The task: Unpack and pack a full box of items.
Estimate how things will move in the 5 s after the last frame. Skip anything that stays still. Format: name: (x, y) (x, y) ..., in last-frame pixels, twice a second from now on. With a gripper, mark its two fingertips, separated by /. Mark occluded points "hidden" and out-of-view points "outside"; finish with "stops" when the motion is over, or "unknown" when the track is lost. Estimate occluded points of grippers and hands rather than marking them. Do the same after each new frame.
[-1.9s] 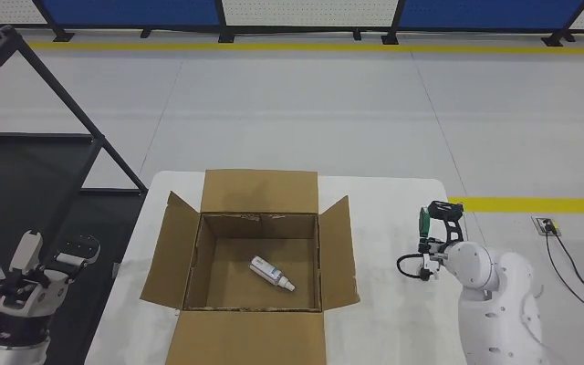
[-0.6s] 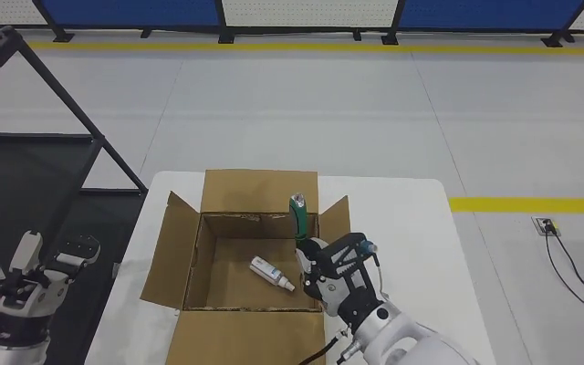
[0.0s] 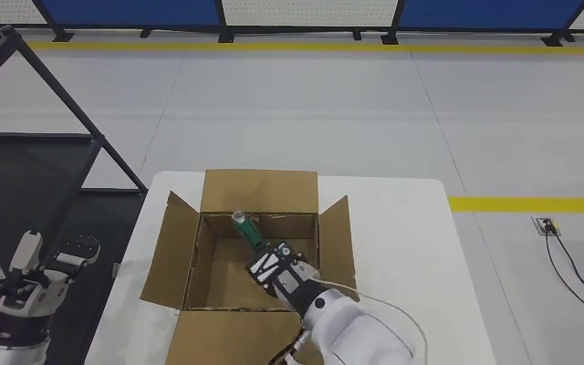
green-handled ratchet wrench: (261, 248) (243, 266) (250, 267) (257, 280) stops
robot's left gripper: (88, 238)/(29, 235) (88, 238)/(29, 235) (88, 238)/(29, 235) (88, 238)/(29, 235) (88, 238)/(29, 235) (88, 238)/(29, 235) (88, 238)/(29, 235) (103, 246)/(65, 241) (118, 248)/(104, 235) (167, 259)/(167, 259) (214, 270)/(214, 270)
robot's right gripper: (265, 253)/(266, 252) (239, 262)/(239, 261) (246, 264)/(247, 263) (257, 279)/(258, 278) (249, 289)/(259, 267) (229, 273)/(249, 242) (259, 237)/(293, 211) (307, 235)/(364, 206) (341, 220)/(373, 214) (355, 240)/(355, 240) (309, 249)/(309, 248)

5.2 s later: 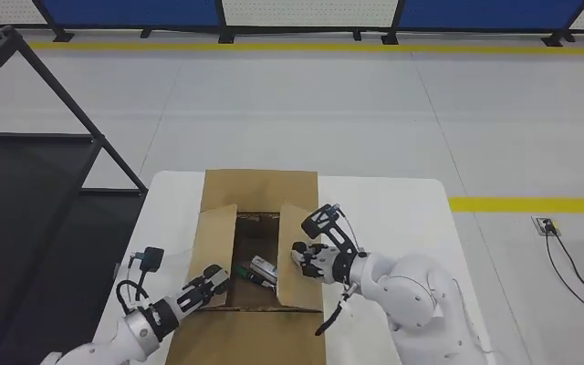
robot's left gripper: (227, 271)/(227, 271) (236, 272)/(236, 272) (238, 274)/(238, 274) (237, 276)/(238, 275) (237, 275)/(237, 275) (232, 263)/(233, 263) (192, 257)/(182, 252) (189, 264)/(165, 258) (147, 293)/(105, 290) (156, 306)/(120, 297) (181, 348)/(171, 336)
robot's right gripper: (291, 252)/(291, 252) (279, 250)/(280, 250) (279, 250)/(280, 250) (280, 252)/(280, 252) (279, 253)/(280, 253) (279, 239)/(279, 239) (276, 239)/(299, 225) (292, 211)/(325, 203) (311, 177)/(337, 181) (312, 178)/(337, 185) (308, 175)/(327, 183)

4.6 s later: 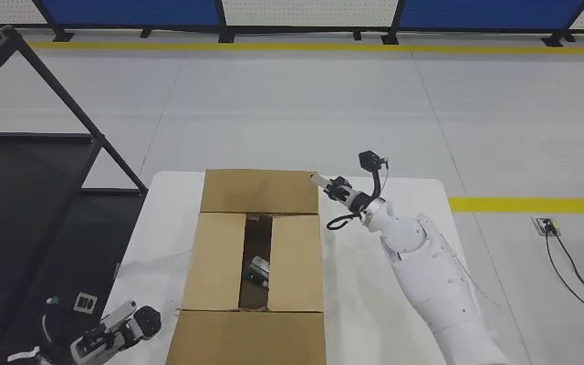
robot's left gripper: (157, 315)/(128, 304) (188, 348)/(176, 337) (188, 331)/(154, 325) (188, 292)/(156, 285) (192, 271)/(177, 261) (200, 259)/(196, 246) (203, 259)/(200, 245) (205, 258)/(204, 242) (200, 252)/(194, 235) (139, 258)/(102, 240) (147, 266)/(117, 246)
robot's right gripper: (312, 176)/(335, 185) (307, 175)/(325, 183) (302, 187)/(310, 187) (304, 202)/(304, 190) (291, 226)/(301, 214) (293, 216)/(296, 227) (295, 224)/(299, 236) (297, 237)/(294, 254) (292, 232)/(297, 253) (289, 237)/(297, 255) (289, 237)/(297, 255)

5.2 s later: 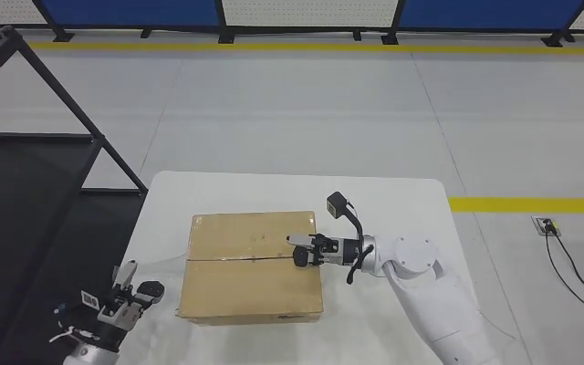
strip of clear tape: (151, 263) (151, 263) (128, 259) (105, 256) (127, 244) (148, 239) (169, 232) (191, 225) (212, 219) (229, 220) (238, 226)
robot's left gripper: (156, 285)/(130, 261) (174, 280)/(145, 250) (170, 262)/(134, 236) (140, 251)/(89, 234) (133, 233)/(74, 216) (144, 221)/(83, 206) (163, 211)/(103, 199) (207, 214)/(166, 202) (230, 215)/(202, 203) (245, 219)/(230, 208) (253, 221)/(247, 212)
robot's right gripper: (289, 237)/(297, 255) (289, 237)/(297, 255) (289, 237)/(297, 255) (289, 237)/(297, 255) (289, 237)/(297, 255) (289, 237)/(297, 255) (289, 237)/(297, 255) (289, 237)/(297, 255) (303, 234)/(308, 252) (302, 235)/(309, 254) (303, 237)/(310, 257)

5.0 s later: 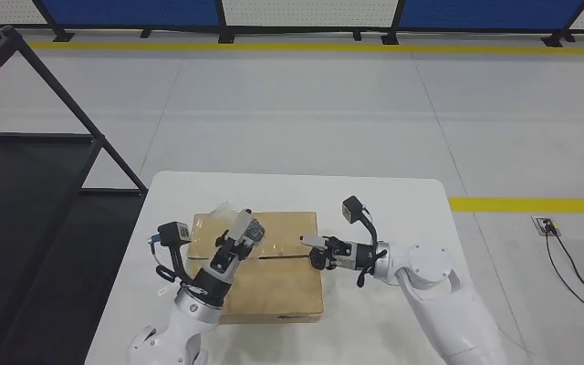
strip of clear tape: (238, 226) (225, 224) (191, 224) (162, 230) (172, 230) (175, 222) (172, 222) (169, 221) (172, 218) (183, 216) (204, 214)
robot's left gripper: (253, 221)/(247, 212) (242, 218)/(231, 208) (173, 201)/(137, 195) (162, 212)/(122, 198) (159, 208)/(124, 197) (180, 207)/(167, 205) (182, 213)/(161, 224) (134, 189)/(25, 192) (144, 191)/(44, 189) (179, 181)/(66, 165) (190, 176)/(70, 166)
robot's right gripper: (303, 237)/(310, 257) (301, 238)/(308, 258) (299, 238)/(306, 258) (296, 238)/(304, 258) (294, 238)/(303, 258) (296, 242)/(304, 262) (291, 239)/(298, 259) (305, 228)/(296, 250) (303, 228)/(296, 251) (336, 213)/(306, 233) (317, 227)/(291, 247)

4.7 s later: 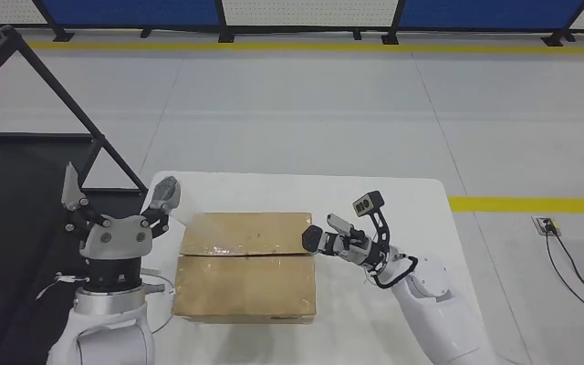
strip of clear tape: (190, 214) (213, 214) (236, 214) (242, 211) (237, 204) (231, 198) (242, 196) (263, 197) (276, 195) (280, 191) (281, 187)
robot's left gripper: (179, 182)/(65, 166) (206, 176)/(92, 166) (225, 179)/(119, 169) (224, 173)/(119, 165) (207, 166)/(102, 161) (198, 166)/(88, 164) (222, 159)/(110, 144) (249, 161)/(147, 146) (264, 159)/(167, 145) (262, 156)/(165, 143) (246, 155)/(147, 148)
robot's right gripper: (332, 216)/(303, 237) (314, 231)/(285, 249) (308, 233)/(272, 245) (290, 226)/(277, 230) (298, 218)/(297, 218) (290, 217)/(288, 218) (302, 216)/(281, 232) (309, 221)/(279, 232) (310, 213)/(282, 221) (299, 211)/(299, 211) (323, 198)/(323, 198)

